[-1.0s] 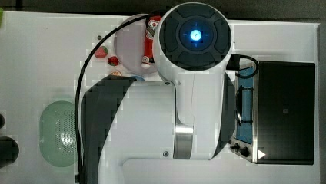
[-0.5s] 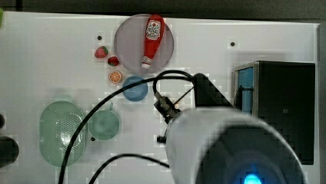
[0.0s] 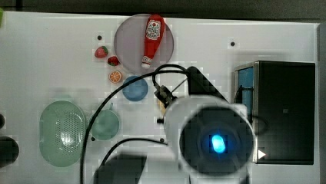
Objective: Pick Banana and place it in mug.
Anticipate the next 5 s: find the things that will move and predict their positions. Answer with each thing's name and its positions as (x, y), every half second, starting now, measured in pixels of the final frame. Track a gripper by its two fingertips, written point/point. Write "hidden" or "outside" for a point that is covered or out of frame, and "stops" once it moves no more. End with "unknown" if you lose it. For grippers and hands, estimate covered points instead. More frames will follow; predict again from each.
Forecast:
gripper: (188, 125)/(164, 99) (178, 118)/(158, 105) (175, 114)/(154, 105) (173, 109)/(155, 100) (171, 114)/(153, 107) (165, 109)/(157, 105) (167, 109)/(158, 105) (177, 107)/(166, 102) (158, 98)/(144, 92) (107, 113)/(94, 105) (94, 120)/(83, 114)

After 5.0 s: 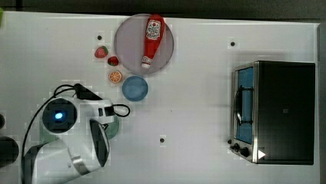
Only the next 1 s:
gripper: (94, 120)/(83, 113) (105, 124)/(91, 112) (109, 126)/(92, 111)

